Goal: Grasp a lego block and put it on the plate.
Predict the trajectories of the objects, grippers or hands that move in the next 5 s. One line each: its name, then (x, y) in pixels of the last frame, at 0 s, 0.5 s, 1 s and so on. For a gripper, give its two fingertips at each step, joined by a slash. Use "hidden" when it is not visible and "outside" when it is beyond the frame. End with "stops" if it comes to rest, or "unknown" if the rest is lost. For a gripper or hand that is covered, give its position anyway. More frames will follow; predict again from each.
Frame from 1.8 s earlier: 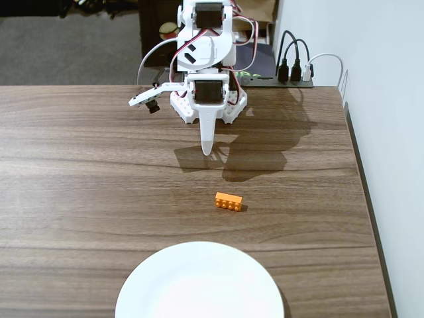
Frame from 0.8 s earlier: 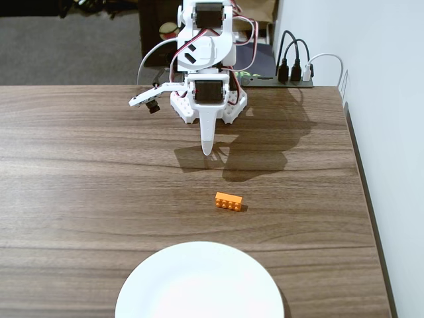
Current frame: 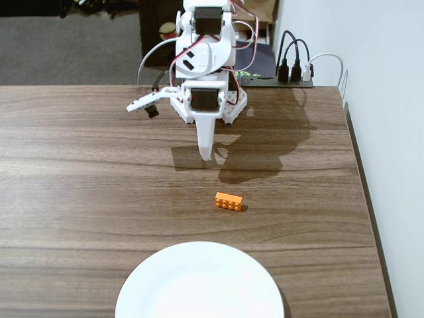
orange lego block: (229, 201) (229, 201) (229, 201) (229, 201) (229, 201) (230, 200) (231, 199) (209, 206) (191, 221) (190, 266) (192, 284)
gripper: (205, 159)/(205, 159) (217, 171)/(217, 171) (223, 184)/(222, 186) (225, 191)/(217, 202) (225, 197)/(218, 207) (223, 199)/(218, 206) (223, 200)/(222, 203) (206, 198)/(204, 200) (184, 223)/(183, 222) (180, 273)/(179, 275) (184, 288)/(182, 290)

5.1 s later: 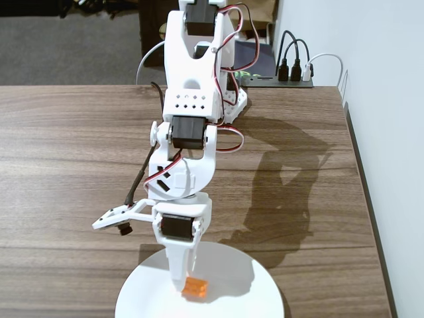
orange lego block: (192, 286) (197, 287) (197, 295) stops
gripper: (184, 289)/(182, 291) (188, 289)/(186, 292) (189, 288)/(186, 294) (194, 261)/(192, 266) (199, 218)/(199, 218) (199, 182)/(199, 182) (207, 166)/(207, 166) (211, 160)/(211, 160) (211, 155)/(211, 155) (208, 154)/(208, 154) (206, 154)/(206, 154)

